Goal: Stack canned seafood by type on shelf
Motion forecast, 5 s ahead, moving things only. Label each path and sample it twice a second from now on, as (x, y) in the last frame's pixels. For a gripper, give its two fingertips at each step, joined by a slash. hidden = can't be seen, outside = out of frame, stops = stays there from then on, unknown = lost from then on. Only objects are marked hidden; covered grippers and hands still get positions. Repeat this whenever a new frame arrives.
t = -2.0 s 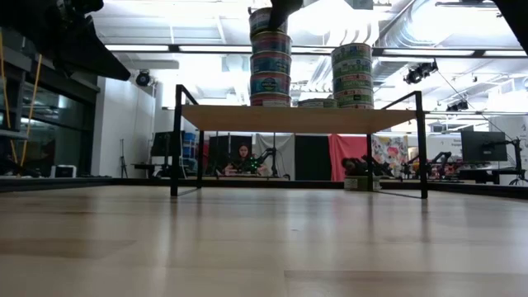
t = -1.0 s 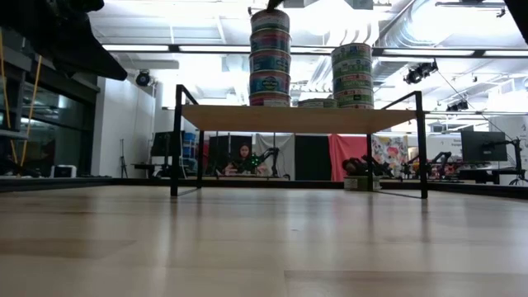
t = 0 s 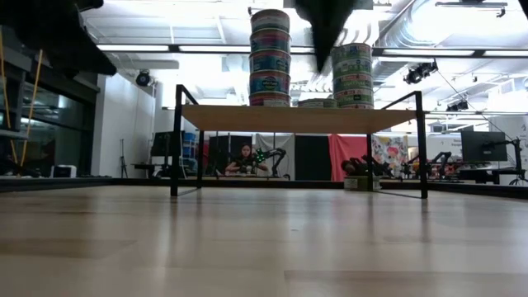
wooden shelf with black frame: (297, 128) (297, 128) (297, 128) (297, 128) (285, 128) (257, 129) (252, 130) stops
olive green tuna can: (361, 183) (361, 183) (361, 183) (361, 183) (361, 183) (361, 183) (361, 183) (361, 183) (361, 183) (373, 184) (407, 185)
olive green tuna can: (318, 106) (318, 106) (318, 106) (318, 106) (307, 106) (282, 106) (277, 106) stops
blue and pink salmon can: (270, 22) (270, 22) (270, 22) (270, 22) (260, 23) (236, 26) (231, 27) stops
blue and pink salmon can: (271, 42) (271, 42) (271, 42) (271, 42) (261, 42) (236, 45) (231, 45) stops
blue and pink salmon can: (270, 62) (270, 62) (270, 62) (270, 62) (260, 62) (235, 65) (230, 65) stops
blue and pink salmon can: (270, 83) (270, 83) (270, 83) (270, 83) (259, 83) (235, 85) (229, 85) stops
blue and pink salmon can: (270, 102) (270, 102) (270, 102) (270, 102) (259, 103) (235, 104) (229, 105) stops
light green seafood can: (351, 54) (351, 54) (351, 54) (351, 54) (343, 52) (321, 52) (316, 52) stops
light green seafood can: (352, 68) (352, 68) (352, 68) (352, 68) (344, 67) (322, 67) (317, 67) stops
light green seafood can: (353, 83) (353, 83) (353, 83) (353, 83) (344, 82) (322, 82) (317, 82) stops
light green seafood can: (353, 97) (353, 97) (353, 97) (353, 97) (344, 97) (322, 97) (317, 97) stops
robot's left gripper: (115, 73)/(115, 73) (137, 22)/(137, 22) (238, 7)/(238, 7) outside outside outside outside (181, 37)/(181, 37) (207, 44)/(207, 44) (209, 42)/(209, 42) (212, 32)/(212, 32)
robot's right gripper: (320, 33)/(318, 66) outside (488, 110)/(488, 110) (430, 110)/(430, 110) (402, 113)/(402, 113) (368, 122)/(368, 122) (391, 127)/(391, 127) (360, 149)/(360, 149) (358, 174)/(358, 174) (380, 185)/(380, 185) (417, 183)/(417, 183)

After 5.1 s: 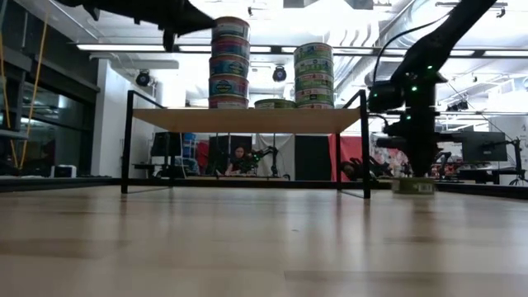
wooden shelf with black frame: (248, 130) (248, 130) (245, 127) (241, 125) (239, 124) stops
olive green tuna can: (413, 186) (426, 187) (430, 190) (434, 193) (457, 197) (493, 202) (447, 211) (401, 216) (398, 216) (390, 202) (378, 179)
olive green tuna can: (275, 106) (275, 106) (271, 103) (266, 100) (260, 98) (253, 95) (250, 94) hidden hidden hidden hidden
blue and pink salmon can: (230, 28) (230, 28) (226, 25) (223, 21) (218, 18) (213, 16) (210, 15) (210, 15) hidden hidden hidden
blue and pink salmon can: (230, 47) (230, 47) (226, 44) (223, 41) (218, 38) (213, 36) (210, 35) hidden hidden hidden hidden
blue and pink salmon can: (229, 66) (229, 66) (225, 63) (221, 60) (216, 58) (210, 56) (208, 55) hidden hidden hidden hidden
blue and pink salmon can: (228, 86) (228, 86) (224, 83) (220, 81) (215, 79) (209, 78) (207, 78) hidden hidden hidden hidden
blue and pink salmon can: (228, 105) (228, 105) (224, 103) (220, 101) (215, 100) (209, 99) (206, 98) hidden hidden hidden hidden
light green seafood can: (314, 53) (314, 53) (312, 46) (311, 39) (308, 32) (302, 24) stops
light green seafood can: (314, 68) (314, 68) (313, 61) (312, 55) (308, 49) (303, 42) stops
light green seafood can: (314, 82) (314, 82) (313, 77) (312, 71) (309, 66) (303, 60) stops
light green seafood can: (314, 97) (314, 97) (313, 92) (312, 88) (309, 83) (303, 78) stops
robot's left gripper: (215, 24)/(215, 24) outside outside outside outside outside outside (295, 38)/(295, 38) (327, 115)/(327, 115) (333, 165)/(333, 165) (306, 198)/(306, 198)
robot's right gripper: (423, 185)/(423, 185) (435, 183)/(435, 183) (435, 183)/(435, 183) (447, 183)/(447, 183) (458, 187)/(458, 187) outside (490, 196)/(490, 196) (398, 101)/(398, 101) outside outside (474, 215)/(474, 215)

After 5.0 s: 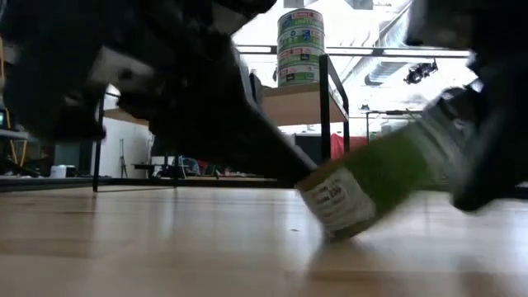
olive green tuna can: (378, 179) (335, 169) (324, 166) (329, 168) (327, 168) (291, 120) (230, 39) (223, 30) (239, 57) (245, 68) (248, 74)
robot's left gripper: (306, 198)/(306, 198) (271, 231)/(271, 231) (138, 179)/(138, 179) (76, 149)/(76, 149) (89, 139)/(89, 139) (93, 136)/(93, 136) (124, 89)/(124, 89) (138, 54)/(138, 54) stops
robot's right gripper: (474, 215)/(474, 215) (434, 130)/(434, 130) outside (382, 59)/(331, 72) (356, 118)/(299, 116) (365, 156)/(304, 154) (276, 50)/(260, 52) (237, 32)/(237, 24) (250, 59)/(249, 49) (257, 75)/(257, 59) (258, 78)/(260, 65)

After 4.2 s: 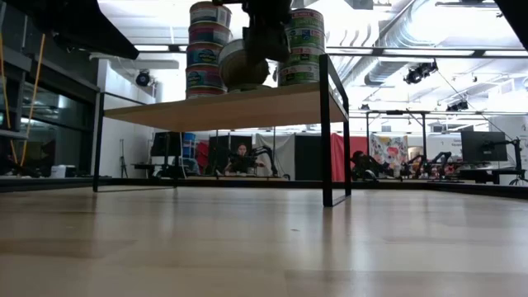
olive green tuna can: (243, 64) (246, 70) (249, 76) (250, 78) (250, 78) (250, 78) (250, 78) (253, 79) (260, 82) stops
olive green tuna can: (250, 94) (250, 94) (250, 94) (250, 94) (250, 94) (250, 94) (250, 94) (253, 95) (260, 97) stops
light green seafood can: (300, 21) (301, 22) (302, 24) (302, 24) (302, 24) (302, 24) (302, 24) (303, 26) (308, 34) stops
light green seafood can: (301, 40) (301, 40) (302, 41) (302, 41) (302, 41) (302, 41) (302, 41) (304, 44) (309, 50) stops
light green seafood can: (301, 58) (301, 58) (302, 59) (302, 59) (302, 59) (302, 59) (302, 59) (304, 62) (309, 67) stops
light green seafood can: (301, 76) (301, 77) (302, 77) (302, 78) (302, 78) (302, 78) (302, 78) (304, 79) (309, 84) stops
robot's left gripper: (138, 55)/(138, 55) (138, 55)/(138, 55) (138, 55)/(138, 55) (140, 51)/(140, 51) (136, 5)/(136, 5) (137, 4)/(137, 4) (138, 3)/(138, 3) (141, 5)/(141, 5) (149, 11)/(149, 11) (151, 14)/(151, 14) (153, 16)/(153, 16)
robot's right gripper: (251, 63)/(251, 49) (262, 83)/(263, 68) (255, 70)/(259, 59) (249, 66)/(253, 56) (258, 28)/(257, 32) (300, 16)/(300, 16) (284, 60)/(284, 60) (328, 66)/(328, 66) (350, 72)/(350, 72) (351, 64)/(351, 64) (327, 98)/(327, 98)

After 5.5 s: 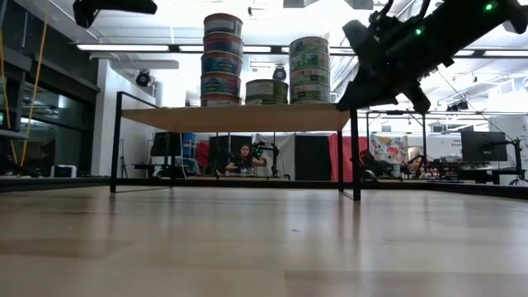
light green seafood can: (309, 46) (310, 56) stops
robot's left gripper: (156, 10)/(156, 10) outside outside (175, 24)/(175, 24) (145, 68)/(145, 68) (140, 90)/(140, 90) (140, 90)/(140, 90) (140, 90)/(140, 90) (140, 91)/(140, 91) (140, 92)/(140, 92) (139, 95)/(139, 95)
robot's right gripper: (336, 108)/(336, 108) (345, 114)/(345, 114) (349, 67)/(349, 67) (378, 37)/(378, 37) (381, 33)/(381, 33) (381, 55)/(381, 55) (384, 78)/(384, 78) (386, 106)/(386, 106) (406, 144)/(406, 144) (404, 95)/(404, 95) (404, 74)/(404, 74)

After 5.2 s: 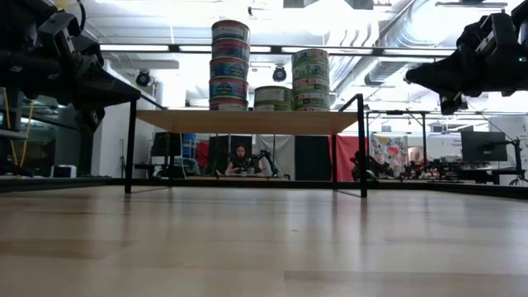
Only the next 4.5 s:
robot's left gripper: (139, 95)/(139, 95) (139, 95)/(139, 95) (139, 95)/(139, 95) (139, 95)/(139, 95) (139, 100)/(139, 100) (125, 67)/(125, 67) (123, 62)/(123, 62) stops

